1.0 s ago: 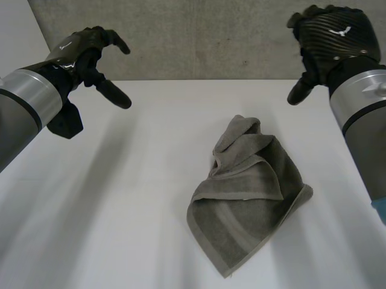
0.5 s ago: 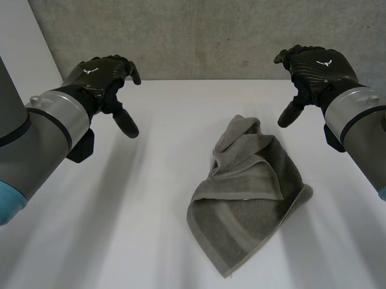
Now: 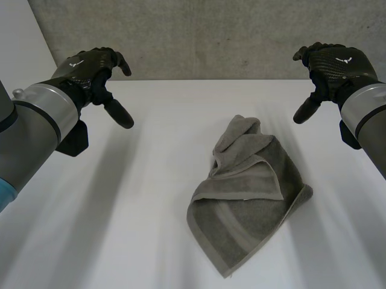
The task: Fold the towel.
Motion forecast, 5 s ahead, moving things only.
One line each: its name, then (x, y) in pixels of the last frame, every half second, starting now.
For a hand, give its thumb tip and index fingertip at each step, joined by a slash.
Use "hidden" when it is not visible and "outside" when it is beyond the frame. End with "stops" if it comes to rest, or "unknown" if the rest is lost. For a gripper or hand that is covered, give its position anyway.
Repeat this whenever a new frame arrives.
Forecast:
grey towel: (247, 192) (247, 192) (246, 192) (235, 188) (183, 175) (173, 172) stops
left robot hand: (130, 125)/(128, 74) (173, 171)/(184, 125) (199, 203)/(213, 176) (174, 191)/(181, 173) (99, 171)/(100, 139) (96, 218)/(113, 175) (98, 227)/(115, 184) (97, 226)/(112, 185) (96, 220)/(106, 191) (92, 214)/(99, 195) (91, 213)/(97, 196)
right robot hand: (297, 120)/(295, 58) (296, 133)/(280, 76) (298, 161)/(275, 112) (291, 173)/(267, 125) (276, 191)/(249, 143) (266, 212)/(248, 169) (261, 221)/(247, 183) (259, 224)/(245, 187) (259, 224)/(245, 188) (258, 219)/(246, 188) (256, 213)/(247, 187)

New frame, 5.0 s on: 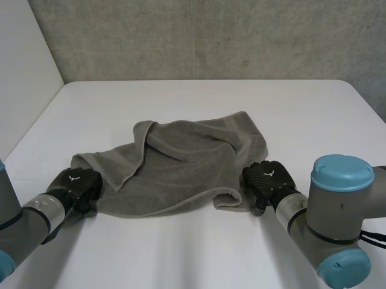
grey towel: (173, 171) (173, 169) (187, 168) (187, 170) (187, 170) (186, 169) (187, 168) (203, 151) (219, 135) (193, 56) (186, 96)
left robot hand: (91, 213)/(97, 196) (88, 208)/(94, 194) (80, 197)/(87, 183) (82, 200)/(89, 187) (83, 202)/(89, 188) (83, 205)/(90, 189) (87, 206)/(95, 186) (77, 146)/(84, 128) (67, 86)/(73, 71) outside (80, 96)/(85, 85)
right robot hand: (256, 213)/(247, 187) (261, 196)/(251, 177) (314, 178)/(303, 152) (301, 211)/(282, 170) (296, 214)/(280, 183) (303, 195)/(292, 175) (307, 185)/(295, 164) (325, 118)/(311, 98) (344, 52)/(326, 32) outside (303, 108)/(288, 94)

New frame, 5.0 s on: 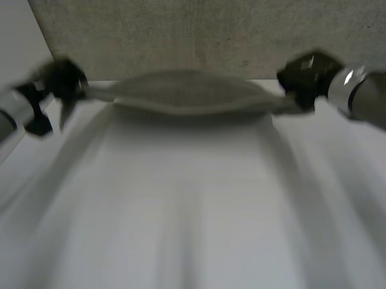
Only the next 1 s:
grey towel: (186, 96) (196, 143) (207, 164)
left robot hand: (80, 96)/(85, 85) (86, 155)/(93, 143) (110, 148)/(118, 136)
right robot hand: (303, 108)/(288, 94) (339, 138)/(320, 119) (320, 140)/(308, 125)

